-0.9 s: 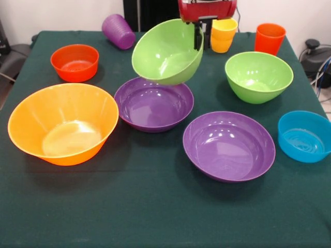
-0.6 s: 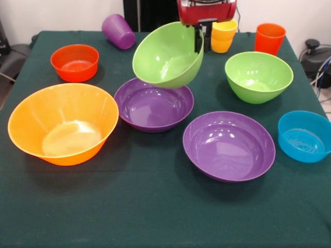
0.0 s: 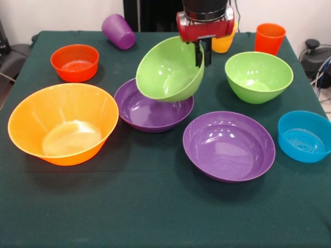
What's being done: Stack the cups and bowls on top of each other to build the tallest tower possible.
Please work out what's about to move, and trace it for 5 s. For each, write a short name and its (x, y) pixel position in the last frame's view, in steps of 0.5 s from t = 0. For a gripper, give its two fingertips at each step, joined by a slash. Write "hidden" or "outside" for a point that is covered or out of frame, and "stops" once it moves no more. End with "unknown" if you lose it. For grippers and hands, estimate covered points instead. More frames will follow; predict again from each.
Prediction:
green plastic bowl: (170, 69) (171, 76) (164, 85) (162, 92) (159, 94) (154, 95) (154, 95) (154, 97) (150, 98) (149, 98) (153, 99)
gripper: (206, 65)/(206, 65) (207, 71)/(207, 71) (201, 77)/(201, 77) (199, 86)/(199, 86) (196, 88)/(196, 88) (191, 91)/(191, 91) (188, 92)/(188, 92) (192, 90)/(176, 93) (188, 89)/(170, 92) (187, 88)/(169, 91) (191, 81)/(172, 84)

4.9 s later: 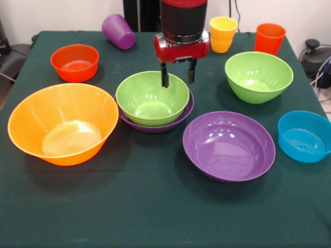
gripper: (191, 81)/(172, 84) (197, 60)/(177, 62) (209, 51)/(189, 54) (225, 49)/(205, 52) (239, 55)/(221, 59) (245, 73)/(227, 77) (244, 85)/(226, 89) (246, 89)/(228, 93) (259, 96)/(241, 100) (272, 104)/(254, 108) (270, 114)/(252, 118)

